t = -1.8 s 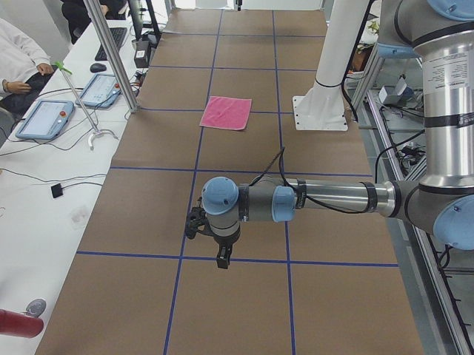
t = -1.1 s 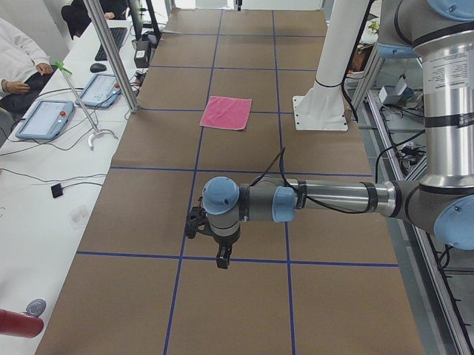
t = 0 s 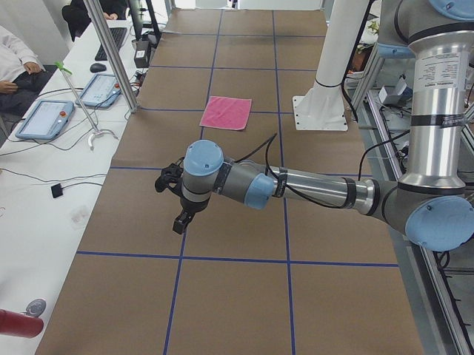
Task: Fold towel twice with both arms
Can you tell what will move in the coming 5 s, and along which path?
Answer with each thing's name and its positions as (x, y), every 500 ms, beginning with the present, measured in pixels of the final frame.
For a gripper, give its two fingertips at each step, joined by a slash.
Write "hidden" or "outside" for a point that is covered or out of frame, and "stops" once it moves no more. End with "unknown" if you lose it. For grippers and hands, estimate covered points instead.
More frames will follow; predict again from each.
robot's left gripper: (182, 229)/(198, 207) (177, 219)/(194, 199) (189, 193)/(199, 172) (206, 173)/(209, 151) (216, 154)/(216, 135) (226, 138)/(224, 120) (233, 130)/(229, 112) (239, 129)/(235, 113) (240, 131)/(236, 116) (240, 131)/(237, 120) (241, 130)/(239, 120)
robot's right gripper: (234, 10)/(231, 4) (230, 13)/(228, 8) (228, 29)/(227, 25) (229, 44)/(232, 40) (230, 58)/(236, 58) (234, 69)/(242, 71) (238, 82)/(247, 85) (242, 87)/(251, 90) stops

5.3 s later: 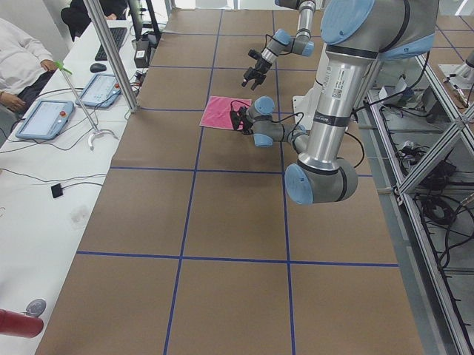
robot's right gripper: (244, 88)/(252, 91) (244, 88)/(252, 91) (244, 88)/(252, 91) (244, 88)/(252, 91) (243, 88)/(252, 91) (245, 89)/(253, 92) (246, 95)/(254, 98) (246, 99)/(253, 100) stops

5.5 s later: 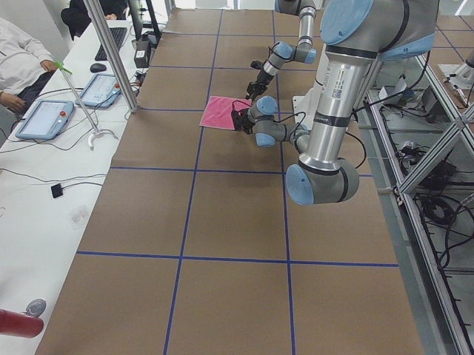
pink and grey towel: (226, 112) (226, 112) (228, 112) (230, 110) (233, 109) (235, 110) (236, 112) (234, 112) (232, 112) stops
robot's left gripper: (241, 126)/(241, 126) (241, 126)/(241, 126) (241, 125)/(241, 125) (242, 121)/(242, 120) (250, 113)/(250, 113) (256, 112)/(256, 112) (255, 114)/(255, 114) (247, 115)/(247, 115) (239, 115)/(239, 115) (233, 117)/(232, 117) (230, 117)/(230, 117)
robot's right gripper: (247, 101)/(252, 101) (248, 101)/(251, 101) (249, 101)/(249, 101) (248, 96)/(248, 96) (251, 89)/(251, 89) (255, 89)/(255, 89) (251, 92)/(251, 92) (243, 92)/(243, 92) (238, 92)/(238, 92) (234, 91)/(234, 91) (231, 92)/(231, 92)

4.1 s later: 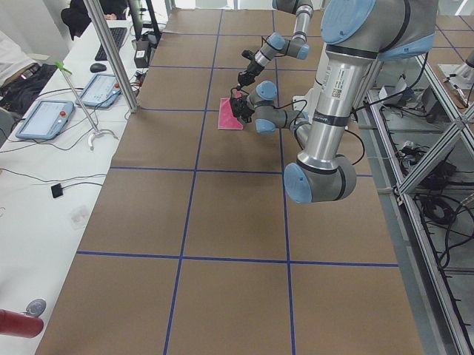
robot's left gripper: (237, 116)/(237, 116) (232, 117)/(232, 117) (230, 117)/(230, 117) (229, 119)/(229, 119) (222, 123)/(218, 113) (221, 124)/(216, 108) (226, 125)/(222, 108) (231, 127)/(227, 110) (237, 128)/(233, 113) (239, 128)/(235, 115) (240, 129)/(236, 117)
robot's right gripper: (237, 91)/(237, 91) (233, 91)/(234, 91) (230, 92)/(230, 92) (229, 93)/(229, 93) (222, 90)/(229, 91) (218, 86)/(228, 87) (217, 79)/(224, 76) (220, 61)/(222, 53) (221, 49)/(221, 41) stops

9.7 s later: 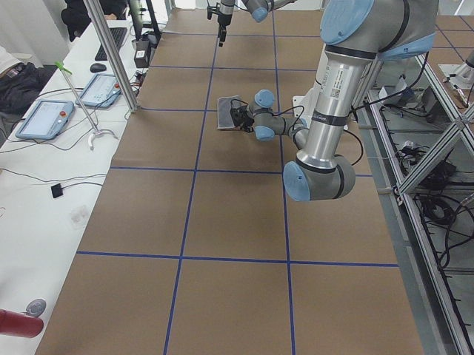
robot's left gripper: (242, 128)/(240, 123) (241, 129)/(240, 125) (241, 129)/(240, 124) (241, 127)/(240, 126) (239, 125)/(239, 125) (241, 122)/(241, 122) (245, 120)/(245, 119) (241, 108)/(241, 107) (236, 98)/(236, 98) (235, 92)/(235, 92) (233, 91)/(233, 91)

